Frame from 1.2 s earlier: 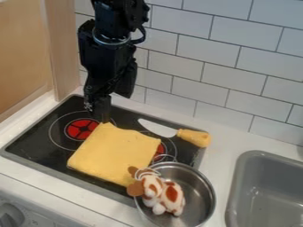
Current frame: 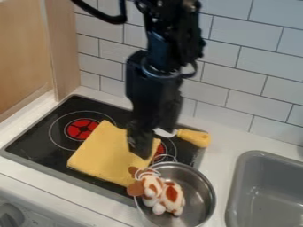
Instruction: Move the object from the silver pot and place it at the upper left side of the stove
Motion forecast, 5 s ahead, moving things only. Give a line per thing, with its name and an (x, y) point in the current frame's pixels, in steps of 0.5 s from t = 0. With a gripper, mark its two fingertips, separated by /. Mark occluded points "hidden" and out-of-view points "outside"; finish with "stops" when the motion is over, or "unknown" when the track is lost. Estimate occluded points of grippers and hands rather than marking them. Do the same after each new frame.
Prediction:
brown and white plush toy: (158, 192) (158, 192) (156, 196) (155, 198) (157, 197) (155, 190) (152, 172) (142, 136) (113, 98) (100, 84) (79, 93)
black robot gripper: (143, 158)/(169, 132) (159, 182)/(186, 158) (164, 202)/(192, 177) (164, 215)/(194, 189) (163, 225)/(190, 200) (162, 217)/(181, 198) (160, 198)/(173, 183) (149, 160)/(161, 146) (121, 119)/(133, 107) (107, 103)/(118, 92) (85, 111)/(96, 99)

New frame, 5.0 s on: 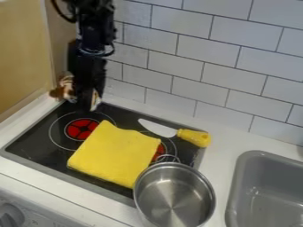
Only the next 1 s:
brown and white plush toy: (79, 93) (71, 99) (70, 100)
black robot gripper: (85, 111)/(96, 99) (76, 117)/(88, 104) (72, 119)/(88, 101)

